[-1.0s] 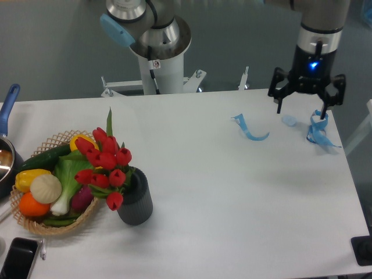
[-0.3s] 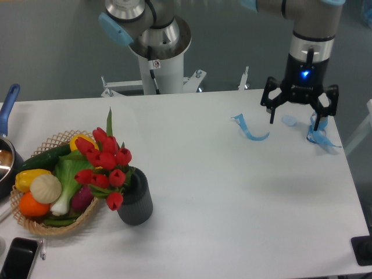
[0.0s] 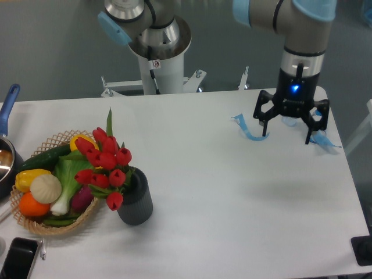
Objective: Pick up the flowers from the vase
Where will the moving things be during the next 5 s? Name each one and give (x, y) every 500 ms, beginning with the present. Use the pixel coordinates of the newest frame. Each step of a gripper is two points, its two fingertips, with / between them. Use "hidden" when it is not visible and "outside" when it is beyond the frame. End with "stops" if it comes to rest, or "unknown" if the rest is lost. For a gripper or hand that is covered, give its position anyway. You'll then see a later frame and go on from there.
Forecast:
red tulip bouquet: (107, 166) (107, 166) (107, 166) (107, 166) (107, 166) (106, 166) (105, 167) (105, 166) (105, 167) (102, 166) (100, 152)
gripper: (305, 141)/(266, 134) (280, 162)/(242, 153) (212, 182)/(179, 164) (169, 176)/(144, 153) (150, 175)/(126, 149) (141, 182)/(119, 155) (135, 189)/(113, 161) (134, 191)/(113, 163) (125, 191)/(111, 170) (123, 187)/(114, 173) (117, 174)/(106, 161)

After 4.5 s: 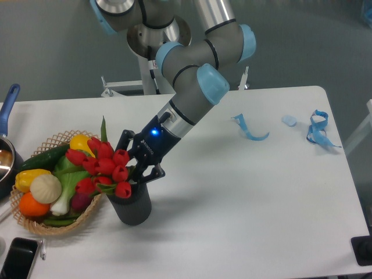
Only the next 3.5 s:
red tulip bouquet: (102, 166) (100, 152) (98, 138) (94, 125) (89, 112) (87, 100) (152, 88) (269, 100)
gripper: (123, 187)/(114, 173) (117, 174)/(106, 161) (122, 162)/(109, 148) (118, 150)/(105, 137) (111, 141)/(97, 127) (106, 133)/(92, 119) (163, 119)/(144, 107) (279, 123)/(256, 116)

